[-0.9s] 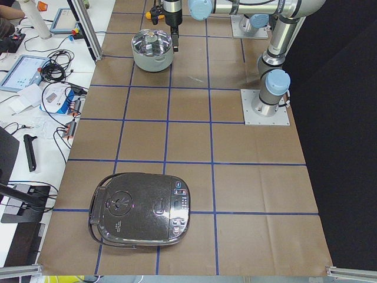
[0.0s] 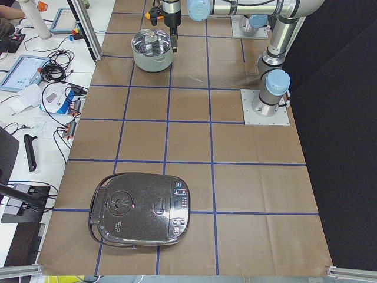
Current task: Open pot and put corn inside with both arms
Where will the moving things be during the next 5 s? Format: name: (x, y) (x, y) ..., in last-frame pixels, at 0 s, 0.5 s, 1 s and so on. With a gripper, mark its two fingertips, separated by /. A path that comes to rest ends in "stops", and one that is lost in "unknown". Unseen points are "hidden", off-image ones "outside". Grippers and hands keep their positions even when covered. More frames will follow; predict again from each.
glass pot lid: (152, 42) (152, 42) (152, 42) (152, 42) (152, 42) (152, 42) (151, 41) (150, 39) (148, 37) (146, 54) (144, 79)
left gripper: (175, 52)/(174, 46) (165, 43)/(165, 38) (155, 38)/(155, 33) (148, 36)/(148, 32) (147, 40)/(147, 34) (149, 40)/(148, 35) (149, 39)/(149, 35) (148, 36)/(148, 32) (146, 33)/(146, 30) (144, 50)/(145, 46) (141, 75)/(143, 71)

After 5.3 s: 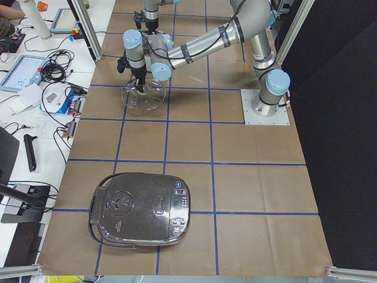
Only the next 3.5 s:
left gripper: (140, 92)/(141, 88) (139, 94)/(142, 89) (139, 95)/(142, 89) (145, 86)/(148, 79) (154, 69)/(158, 63) (164, 53)/(168, 47) stops

